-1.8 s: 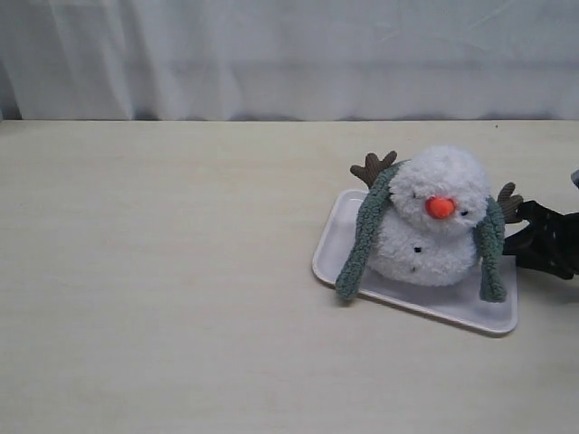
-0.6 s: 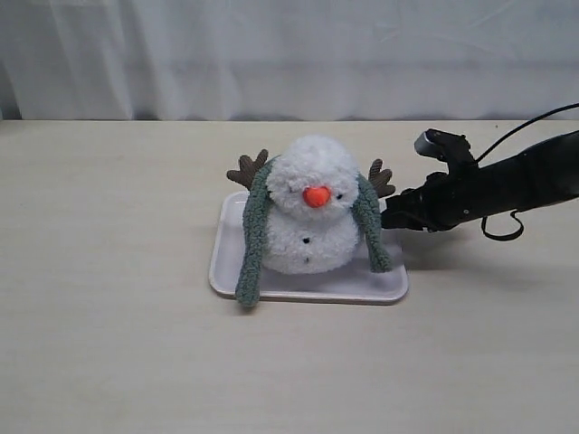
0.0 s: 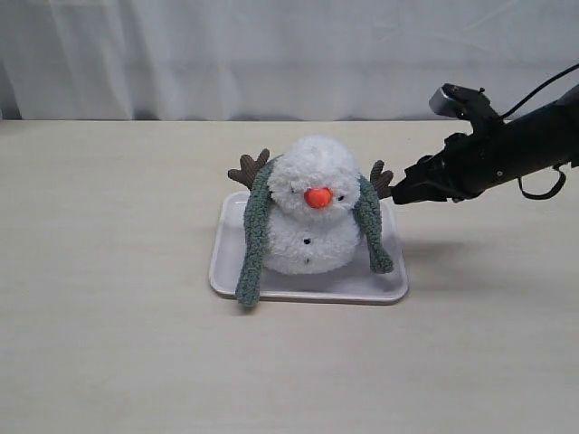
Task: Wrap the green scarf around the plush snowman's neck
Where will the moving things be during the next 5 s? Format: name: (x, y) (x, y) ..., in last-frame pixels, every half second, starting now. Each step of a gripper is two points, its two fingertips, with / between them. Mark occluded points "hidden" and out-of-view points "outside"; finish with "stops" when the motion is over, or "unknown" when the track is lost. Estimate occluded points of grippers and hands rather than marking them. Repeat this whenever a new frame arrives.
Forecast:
green scarf: (310, 224) (310, 224) (310, 224) (308, 210) (314, 180) (311, 199) (312, 220) (310, 235) (301, 244) (294, 248) (293, 246)
robot's right gripper: (392, 199)/(409, 198) (376, 213)/(402, 198) (358, 248)/(385, 226) (371, 216)/(373, 214) (399, 121)/(402, 118) (386, 186)/(389, 184) (372, 252)/(374, 250) (362, 293)/(365, 292) (328, 294)/(331, 293) (319, 309)/(322, 308) (306, 308)/(329, 303)

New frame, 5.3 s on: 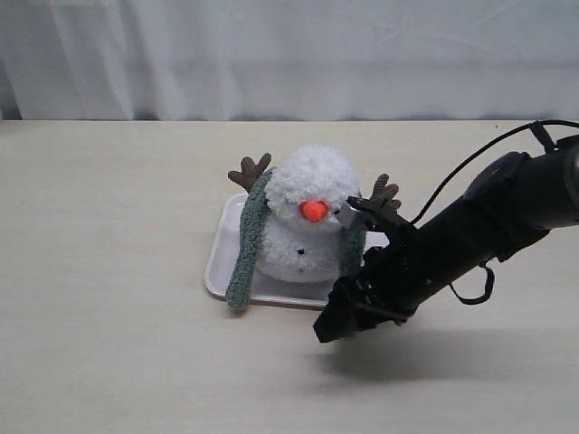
green scarf: (295, 245) (302, 244) (305, 243) (307, 243) (309, 243) stops
robot's right gripper: (317, 333)/(347, 327) (361, 331)/(398, 321) (280, 324)/(318, 299) (187, 318)/(230, 293) (160, 271)/(182, 241) (194, 173)/(212, 148) (257, 173)/(280, 152) (44, 245)/(77, 220) (221, 293)/(250, 269) (226, 292)/(268, 273) (221, 294)/(262, 280)

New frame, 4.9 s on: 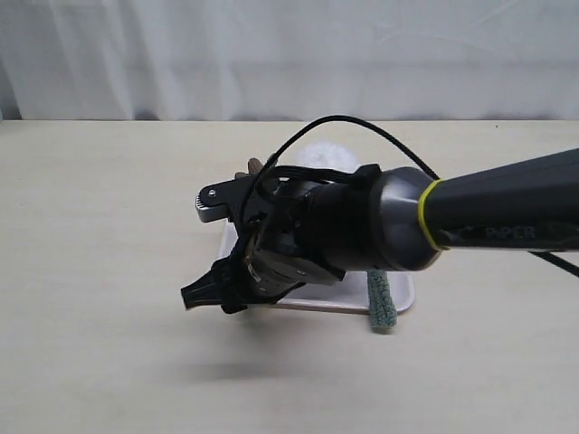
white plush snowman: (316, 213) (315, 214) (315, 214) (316, 214) (328, 221) stops
green scarf: (314, 242) (313, 243) (313, 243) (330, 241) (349, 246) stops
white rectangular tray: (314, 253) (314, 253) (314, 253) (314, 253) (325, 259) stops
robot's right gripper: (231, 292)/(271, 277) (229, 298)/(267, 286) (255, 298)/(259, 295) (341, 264)/(344, 261) (377, 287)/(379, 283) (369, 299)/(378, 283) (358, 315)/(389, 273) (355, 296)/(399, 252) (388, 268)/(433, 232) (465, 245)/(470, 241) (563, 211)/(566, 207)

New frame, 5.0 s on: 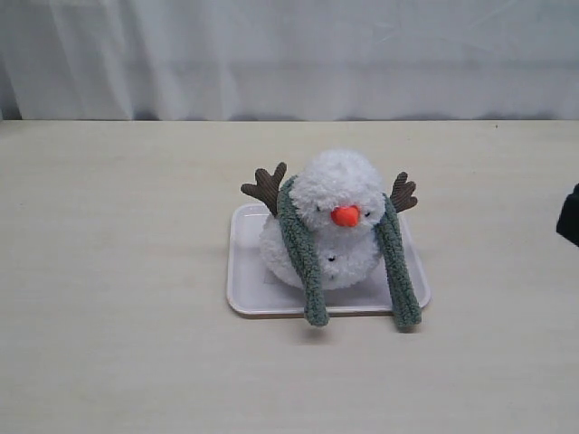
robot's right gripper: (563, 211)/(566, 207) (569, 213)/(573, 210) outside outside outside outside outside outside outside stops

